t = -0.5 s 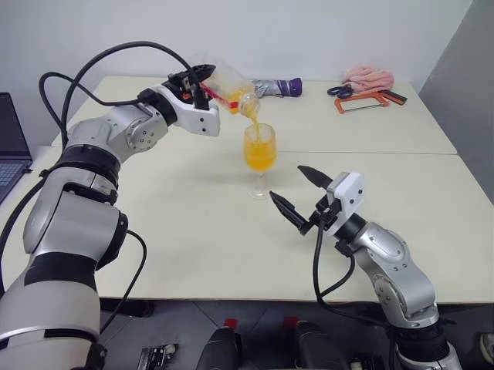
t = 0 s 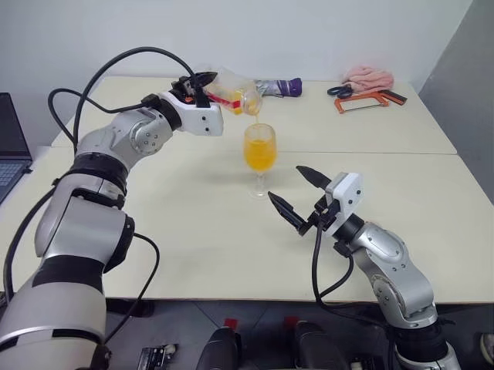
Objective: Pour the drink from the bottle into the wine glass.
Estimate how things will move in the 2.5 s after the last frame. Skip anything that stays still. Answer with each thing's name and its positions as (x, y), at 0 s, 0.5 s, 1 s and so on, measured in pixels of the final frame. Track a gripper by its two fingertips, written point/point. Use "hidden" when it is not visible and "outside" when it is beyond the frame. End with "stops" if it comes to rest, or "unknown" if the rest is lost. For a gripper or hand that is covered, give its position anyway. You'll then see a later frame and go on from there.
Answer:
clear plastic juice bottle: (225, 89) (193, 114) (162, 139) (145, 159) (146, 162) (146, 163)
left gripper: (218, 72)/(216, 100) (184, 107)/(194, 125) (149, 142)/(172, 149) (130, 169)/(160, 170) (134, 180)/(166, 184) (126, 197)/(162, 198)
right gripper: (268, 192)/(296, 166) (252, 199)/(276, 170) (237, 207)/(256, 173) (229, 212)/(245, 177) (241, 226)/(257, 193) (292, 205)/(319, 191)

